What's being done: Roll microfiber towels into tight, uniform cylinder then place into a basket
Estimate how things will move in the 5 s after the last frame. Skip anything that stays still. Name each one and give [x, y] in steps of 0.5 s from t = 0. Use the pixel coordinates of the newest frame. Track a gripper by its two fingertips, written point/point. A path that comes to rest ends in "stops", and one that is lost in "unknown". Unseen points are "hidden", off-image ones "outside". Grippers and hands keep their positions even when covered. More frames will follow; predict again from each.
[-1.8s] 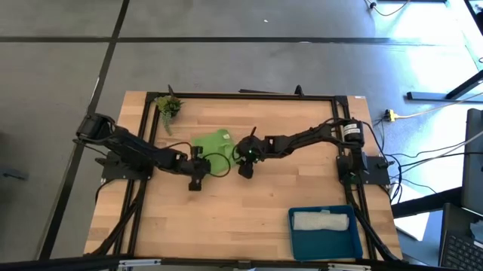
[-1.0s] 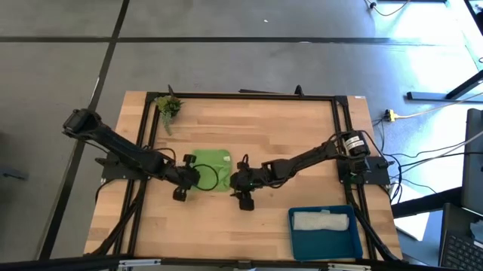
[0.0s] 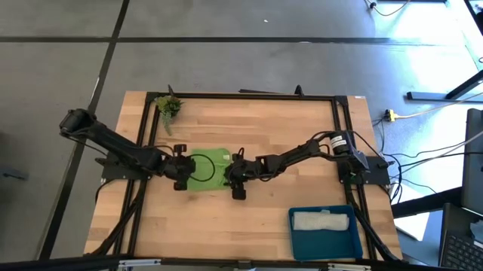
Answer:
green microfiber towel: [209, 169] [209, 169] [209, 169] [209, 169] [209, 169] [209, 169] [212, 166] [216, 163] [217, 161] stops
robot's left gripper: [193, 165]/[193, 169] [192, 182]/[191, 186] [191, 188]/[190, 193] [192, 186]/[191, 192] [193, 187]/[193, 189] [192, 188]/[192, 188] [197, 180]/[197, 180] [198, 164]/[198, 164] [200, 157]/[200, 157] [202, 152]/[202, 152] [201, 153]/[201, 153]

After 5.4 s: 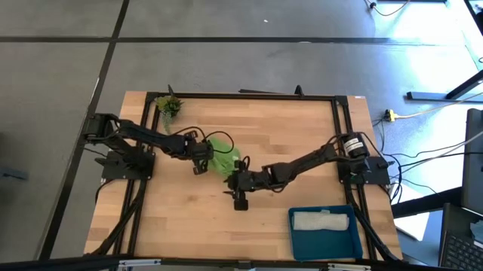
green microfiber towel: [221, 157] [222, 157] [222, 157] [223, 158] [223, 158] [223, 158] [223, 158] [223, 160] [222, 167] stops
robot's left gripper: [202, 155]/[202, 155] [202, 160]/[202, 160] [202, 160]/[202, 160] [203, 160]/[203, 160] [208, 157]/[208, 157] [205, 156]/[205, 156] [205, 157]/[205, 157] [205, 160]/[205, 160] [204, 167]/[204, 167] [204, 169]/[204, 169] [205, 163]/[205, 167]
robot's right gripper: [223, 191]/[223, 182] [221, 187]/[221, 178] [225, 179]/[227, 170] [230, 178]/[232, 170] [230, 179]/[232, 171] [230, 180]/[232, 171] [229, 181]/[232, 173] [227, 186]/[229, 175] [229, 183]/[231, 172] [232, 182]/[235, 171] [232, 182]/[235, 172]

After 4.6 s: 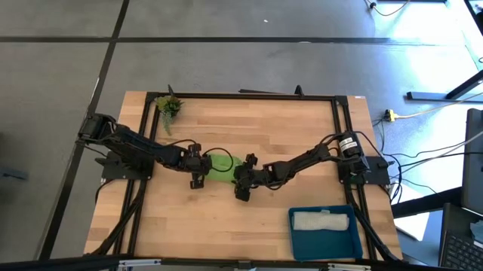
robot's left gripper: [204, 169]/[204, 169] [205, 161]/[205, 165] [203, 170]/[202, 175] [201, 175]/[200, 179] [201, 171]/[201, 174] [205, 169]/[204, 173] [202, 170]/[202, 174] [203, 176]/[203, 176] [208, 168]/[208, 168] [213, 159]/[213, 159] [212, 158]/[212, 158]

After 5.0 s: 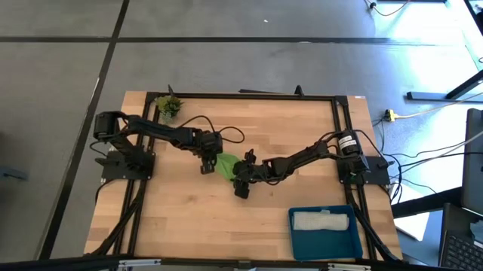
robot's left gripper: [212, 158]/[212, 158] [212, 159]/[212, 159] [210, 162]/[210, 162] [209, 164]/[209, 164] [209, 164]/[209, 164] [209, 162]/[209, 162] [211, 153]/[211, 153] [210, 149]/[210, 149] [207, 150]/[206, 153] [208, 146]/[208, 150] [211, 156]/[210, 160]
robot's right gripper: [232, 182]/[234, 172] [232, 177]/[232, 177] [232, 168]/[232, 167] [236, 160]/[236, 160] [236, 160]/[237, 158] [234, 161]/[239, 157] stops

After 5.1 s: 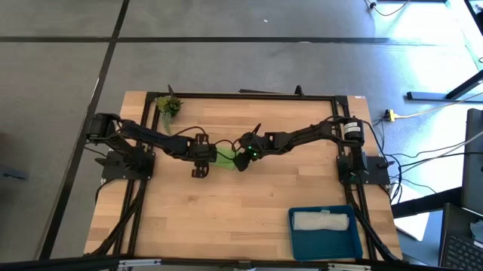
robot's right gripper: [236, 161]/[242, 156] [236, 158]/[242, 152] [233, 164]/[237, 154] [231, 174]/[233, 163] [230, 174]/[232, 163] [230, 174]/[232, 163] [230, 169]/[231, 159] [227, 166]/[231, 150] [223, 163]/[226, 145] stops

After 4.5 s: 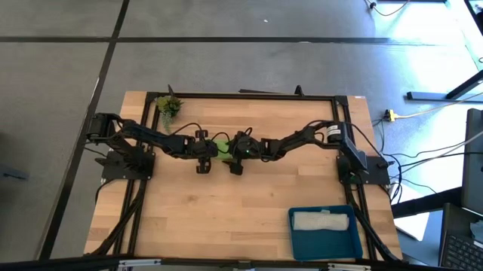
robot's left gripper: [212, 150]/[213, 154] [212, 150]/[213, 154] [213, 150]/[213, 154] [213, 150]/[213, 154] [212, 150]/[213, 154] [213, 150]/[213, 154] [213, 150]/[213, 154] [213, 149]/[213, 154] [212, 149]/[212, 154] [204, 152]/[204, 158] [195, 167]/[194, 174]
robot's right gripper: [222, 161]/[226, 144] [222, 160]/[226, 143] [224, 158]/[228, 141] [224, 158]/[229, 141] [224, 158]/[228, 145] [226, 152]/[226, 151] [226, 152]/[226, 151] [226, 153]/[226, 151] [226, 153]/[226, 151] [228, 151]/[228, 150] [231, 155]/[231, 154]

